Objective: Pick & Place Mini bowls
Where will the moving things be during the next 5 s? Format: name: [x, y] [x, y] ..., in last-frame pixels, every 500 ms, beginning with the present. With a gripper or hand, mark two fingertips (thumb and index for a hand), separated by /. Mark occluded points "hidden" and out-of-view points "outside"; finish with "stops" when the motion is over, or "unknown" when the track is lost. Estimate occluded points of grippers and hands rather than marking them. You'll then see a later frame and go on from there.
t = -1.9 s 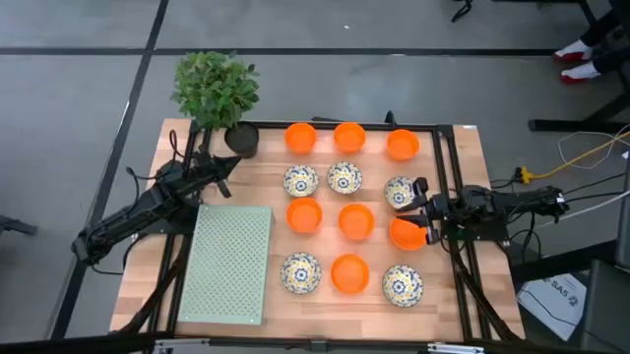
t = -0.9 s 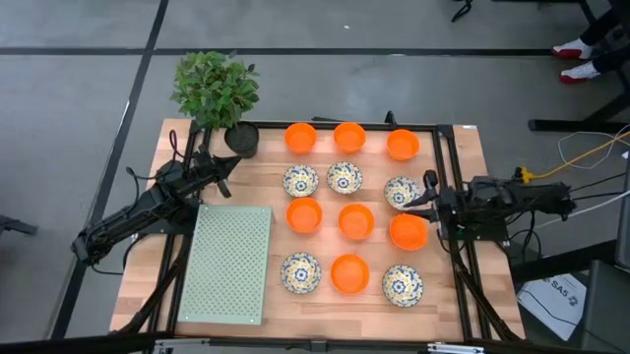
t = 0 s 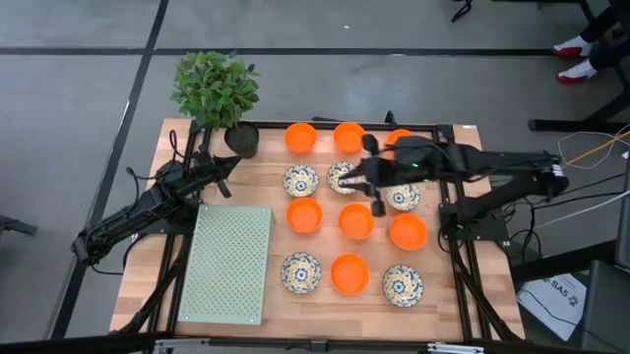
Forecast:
human hand: outside outside outside outside [448, 352]/[466, 348] [429, 351]/[449, 342] [417, 352]/[434, 341] [404, 352]/[419, 339] [402, 352]/[416, 338] outside outside
robot's right gripper: [338, 182]/[338, 176] [335, 149]/[337, 145] [346, 123]/[349, 120] [370, 109]/[373, 106] [383, 121]/[392, 112] [387, 136]/[397, 128] [392, 154]/[401, 146] [390, 159]/[399, 150] [389, 159]/[398, 151] [391, 156]/[393, 155] [389, 158]/[389, 157]

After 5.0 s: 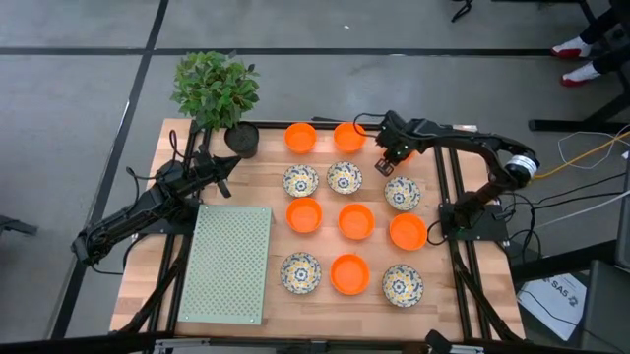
small orange bowl: [402, 147] [386, 128] [368, 132] [339, 158] [313, 169] [309, 185] [318, 200] [326, 208] [325, 211] [322, 210] [320, 209]
robot's left gripper: [242, 158]/[242, 158] [242, 158]/[242, 158] [242, 157]/[242, 157] [238, 168]/[238, 168] [226, 169]/[226, 169] [249, 176]/[247, 177] [277, 194]/[266, 200] [309, 199]/[300, 208] [312, 201]/[305, 210] [312, 215]/[305, 221] [310, 223]/[308, 225]
robot's right gripper: [389, 158]/[389, 157] [377, 138]/[377, 138] [357, 148]/[357, 148] [336, 166]/[336, 166] [316, 180]/[316, 180] [316, 202]/[316, 202] [328, 218]/[328, 218] [334, 223]/[334, 223] [334, 227]/[334, 226] stops

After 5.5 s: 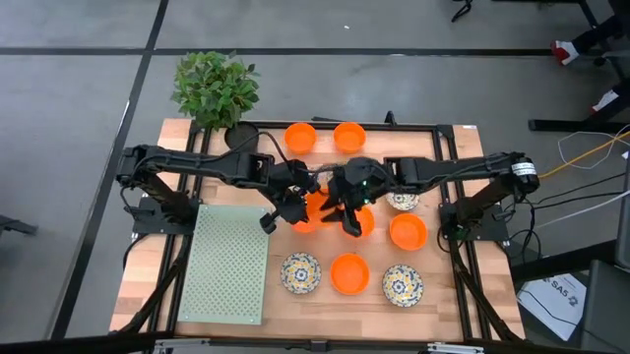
small orange bowl: [317, 208] [279, 195] [245, 197] [238, 205] [236, 211] [232, 218] [228, 225] stops
robot's left gripper: [307, 221]/[307, 221] [268, 207]/[268, 208] [231, 216]/[231, 216] [227, 223]/[227, 223] [226, 229]/[226, 229] [222, 242]/[221, 242] [220, 241]/[216, 249] [239, 203]/[237, 213] [269, 154]/[270, 164] [301, 141]/[302, 150] [313, 130]/[315, 139]
robot's right gripper: [321, 214]/[321, 204] [328, 191]/[331, 178] [328, 186]/[331, 176] [328, 185]/[331, 175] [328, 185]/[331, 175] [328, 200]/[330, 190] [329, 205]/[330, 194] [339, 203]/[341, 193] [356, 201]/[362, 192] [364, 190]/[371, 184] [358, 156]/[364, 148]

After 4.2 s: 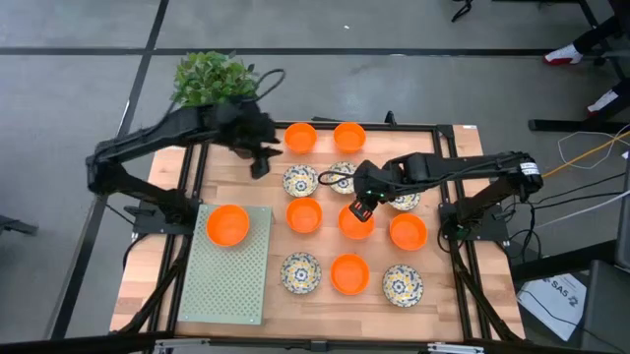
small orange bowl: [349, 137] [349, 137] [349, 137] [349, 137] [349, 137] [351, 137] [352, 137] [352, 137] [351, 151] [350, 168] [350, 188]
robot's left gripper: [281, 144]/[283, 153] [308, 140]/[310, 148] [312, 127]/[315, 136] [313, 129]/[316, 137] [313, 129]/[316, 137] [313, 129]/[316, 137] [315, 127]/[318, 136] [325, 137]/[325, 146] [336, 139]/[334, 149] [334, 153]/[332, 162] [326, 183]/[321, 191]
robot's right gripper: [360, 197]/[366, 190] [364, 180]/[371, 173] [356, 148]/[360, 139] [354, 151]/[355, 143] [351, 155]/[351, 146] [352, 155]/[352, 150] [355, 152]/[355, 151] [356, 145]/[356, 145] [358, 158]/[358, 158] [356, 179]/[356, 179] [355, 200]/[355, 200]

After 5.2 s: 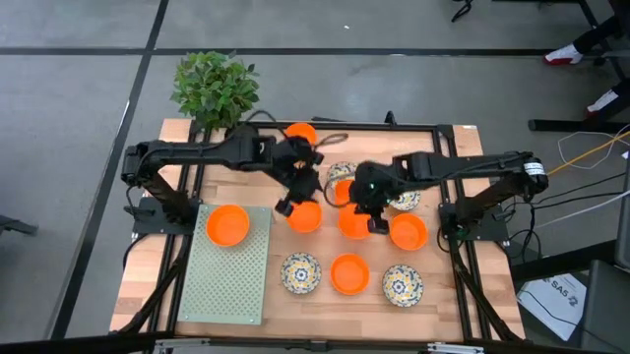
small orange bowl: [350, 197] [352, 218] [338, 239] [332, 240] [326, 240] [323, 233] [318, 224] [302, 204] [275, 190] [250, 189] [234, 204]
robot's left gripper: [323, 194]/[318, 203] [319, 224]/[314, 233] [315, 242]/[309, 251] [316, 250]/[309, 257] [312, 252]/[309, 255] [312, 252]/[312, 252] [315, 242]/[314, 242] [291, 221]/[290, 221] [269, 208]/[269, 209] [245, 216]/[245, 216] [223, 228]/[223, 228]
robot's right gripper: [355, 212]/[355, 212] [357, 236]/[357, 235] [342, 255]/[342, 255] [327, 259]/[327, 258] [327, 257]/[327, 257] [327, 257]/[327, 255] [329, 256]/[330, 239] [329, 241]/[332, 224] stops

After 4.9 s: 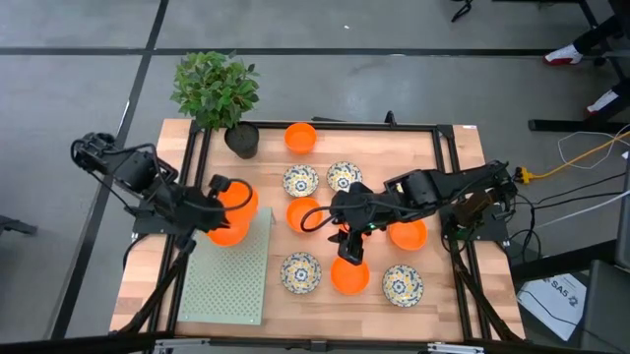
small orange bowl: [236, 203] [223, 211] [227, 217] [229, 220] [226, 223] [225, 225] [225, 226] [226, 224] [228, 223] stops
robot's left gripper: [229, 227]/[229, 227] [216, 233]/[216, 233] [222, 239]/[222, 240] [225, 241]/[225, 241] [224, 241]/[223, 244] [228, 236]/[226, 244] [221, 236]/[219, 242] [223, 238]/[221, 243] stops

